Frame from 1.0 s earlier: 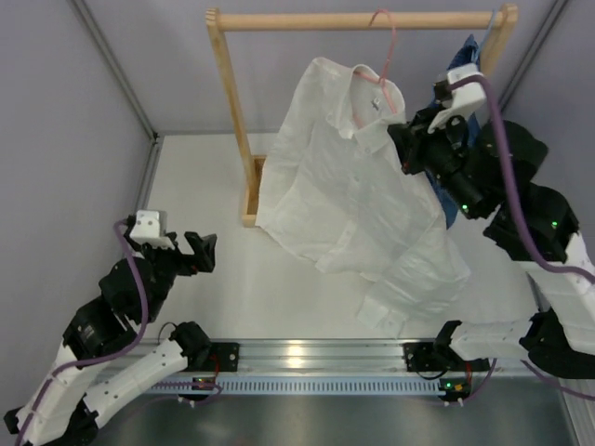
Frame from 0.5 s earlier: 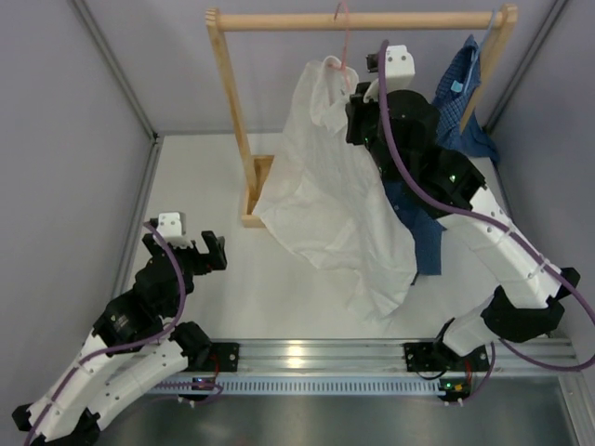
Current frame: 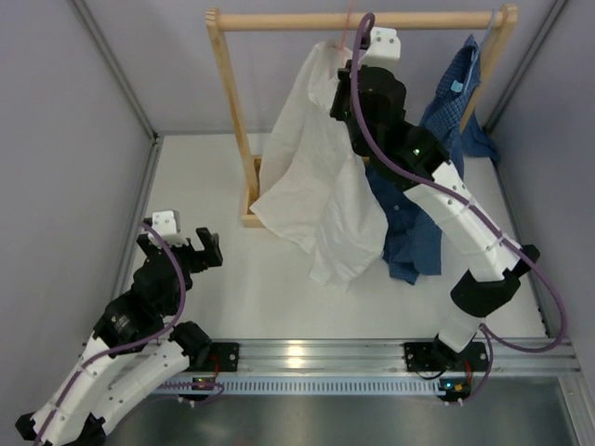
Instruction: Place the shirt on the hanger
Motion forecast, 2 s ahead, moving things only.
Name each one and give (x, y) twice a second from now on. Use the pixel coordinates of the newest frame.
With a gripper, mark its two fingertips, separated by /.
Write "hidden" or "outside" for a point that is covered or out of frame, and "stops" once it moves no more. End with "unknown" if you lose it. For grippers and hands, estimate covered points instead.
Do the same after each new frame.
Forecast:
pink hanger: (340, 65) (338, 76) (337, 82) stops
robot's left gripper: (178, 239)/(216, 235) (160, 241)/(197, 229) (162, 240)/(199, 230) stops
robot's right gripper: (340, 85)/(342, 85) (310, 111)/(355, 112) (388, 215)/(428, 209) (411, 234)/(453, 230) (414, 235)/(455, 232)

